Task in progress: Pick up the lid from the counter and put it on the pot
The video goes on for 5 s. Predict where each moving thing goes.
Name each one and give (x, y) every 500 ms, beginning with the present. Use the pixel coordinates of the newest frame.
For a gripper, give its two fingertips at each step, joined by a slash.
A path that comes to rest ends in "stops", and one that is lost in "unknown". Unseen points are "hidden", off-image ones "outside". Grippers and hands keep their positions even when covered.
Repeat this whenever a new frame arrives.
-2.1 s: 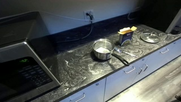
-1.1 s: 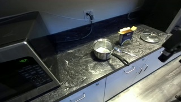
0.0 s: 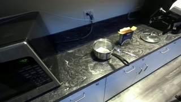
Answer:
glass pot lid: (150, 38) (150, 38) (150, 38) (150, 38) (150, 38) (150, 38) (150, 38) (150, 38) (152, 36) (161, 31) (168, 27)
gripper: (162, 33)/(149, 26) (171, 28)/(158, 22) (170, 28)/(158, 23) (157, 32)/(150, 26) (156, 32)/(150, 26) (157, 33)/(150, 28) (157, 34)/(149, 29) (154, 34)/(150, 32) (152, 34)/(151, 33) (164, 26)/(162, 26) (175, 20)/(172, 20)

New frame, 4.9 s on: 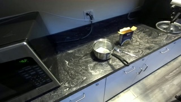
glass pot lid: (169, 27) (158, 29) (146, 31) (137, 33) (135, 33) (124, 29) (112, 31) (106, 35) (105, 39) (104, 42) (104, 44)
gripper: (174, 21)/(171, 20) (174, 16)/(171, 15) (157, 18)/(155, 17) (141, 25)/(139, 24) (141, 25)/(139, 25) (128, 20)/(125, 20) (113, 23)/(111, 23) (106, 29)/(104, 28) (105, 32)/(103, 32) (105, 36)/(103, 36) (105, 38)/(103, 38)

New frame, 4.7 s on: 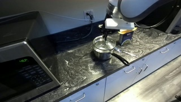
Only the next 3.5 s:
gripper: (105, 37)/(103, 37) (104, 38)/(103, 38) (105, 38)/(103, 38) (104, 40)/(102, 40) (104, 40)/(102, 40) (104, 40)/(102, 40) (107, 36)/(99, 36) (121, 21)/(108, 22)

